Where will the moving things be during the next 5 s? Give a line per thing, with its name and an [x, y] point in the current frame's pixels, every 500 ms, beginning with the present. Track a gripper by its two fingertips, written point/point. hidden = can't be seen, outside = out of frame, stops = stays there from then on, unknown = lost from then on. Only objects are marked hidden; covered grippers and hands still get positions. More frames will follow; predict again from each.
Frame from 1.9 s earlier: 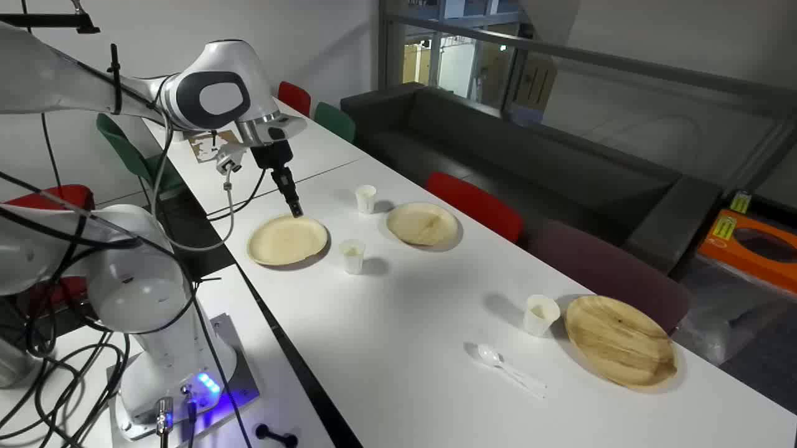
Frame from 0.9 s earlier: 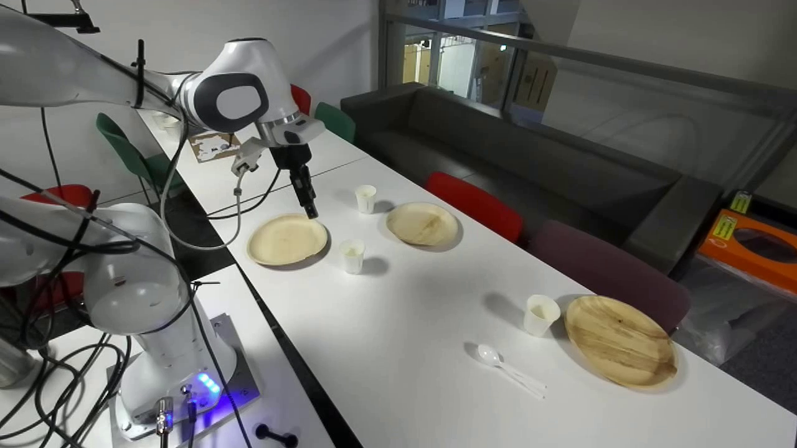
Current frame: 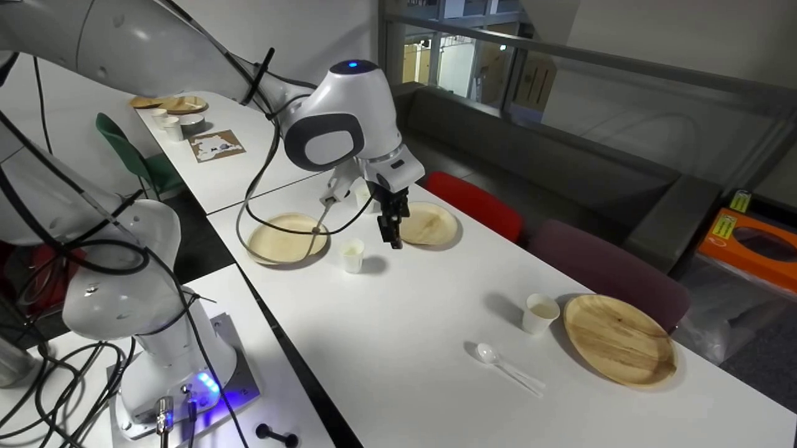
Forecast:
gripper: [400, 248]/[406, 219] [400, 248]/[406, 219] [431, 253]/[449, 226] [479, 292]/[507, 273] [498, 327]/[525, 310] [510, 363]/[534, 343] [514, 375]/[535, 351] [513, 371]/[533, 348] [498, 369]/[517, 346] [491, 378]/[510, 357] [493, 381]/[505, 367]

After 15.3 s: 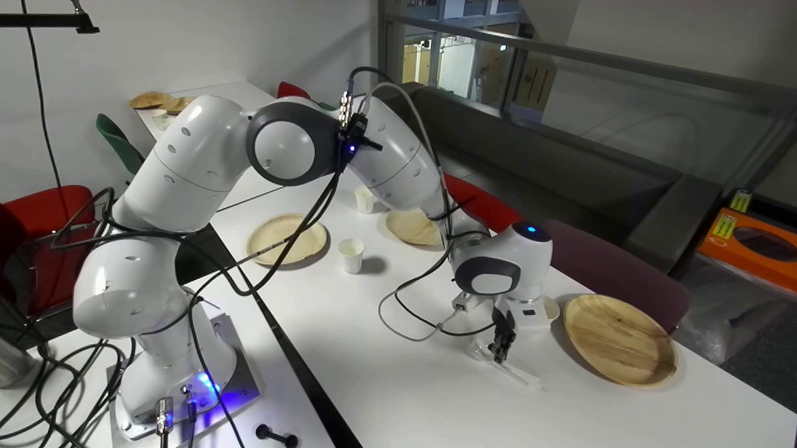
white plastic spoon: [504, 361] [485, 343] [466, 324] [452, 307] [447, 291] [441, 279] [426, 261] [410, 243] [405, 240] [367, 242] [336, 238]
gripper: [499, 362]/[501, 360] [506, 355]/[507, 352] [476, 331]/[478, 328] [442, 304]/[445, 303] [447, 288]/[451, 287] [436, 278]/[440, 278] [420, 251]/[423, 252] [414, 232]/[417, 234] [411, 234]/[415, 236] [368, 243]/[372, 244] [337, 231]/[340, 232]

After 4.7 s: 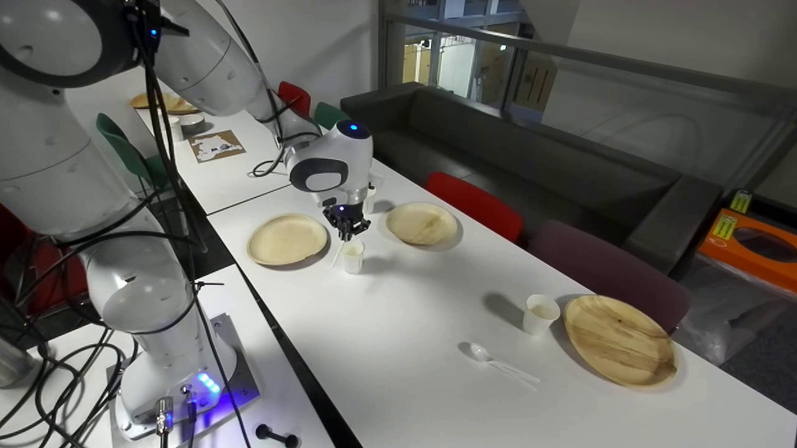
white plastic spoon: [342, 243] [331, 234] [317, 230] [300, 234] [283, 238] [273, 239] [261, 226] [263, 229] [282, 245] [288, 254] [285, 255]
gripper: [345, 239]/[348, 240] [335, 224]/[339, 225] [318, 224]/[321, 225] [288, 228]/[291, 230] [283, 230]/[286, 232] [278, 236]/[280, 238] [263, 219]/[265, 221] [266, 225]/[268, 227] [289, 241]/[291, 243] [293, 252]/[295, 254] [289, 253]/[291, 255]

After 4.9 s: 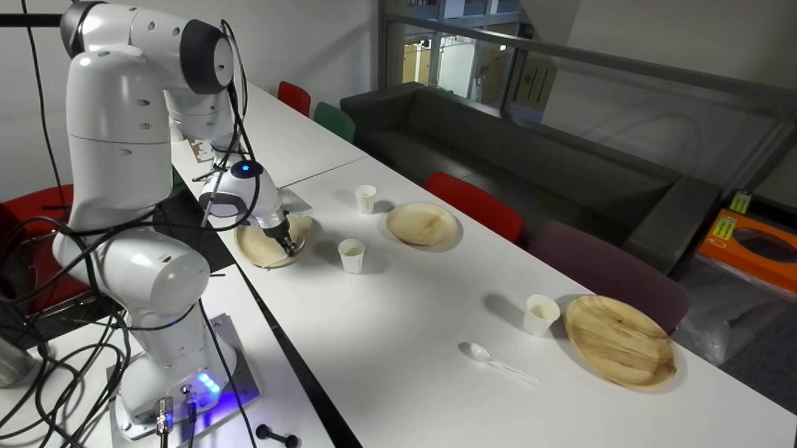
white plastic spoon: [286, 255] [277, 253] [281, 251] [271, 246] [263, 246] [260, 244] [259, 238] [249, 225] [240, 210] [249, 202] [239, 227]
gripper: [290, 253]/[292, 255] [274, 253]/[276, 254] [284, 247]/[286, 248] [275, 241]/[278, 241] [265, 242]/[268, 241] [255, 246]/[258, 246] [260, 234]/[263, 234] [258, 227]/[261, 226] [236, 203]/[239, 203] [254, 193]/[257, 194] [245, 228]/[247, 229]

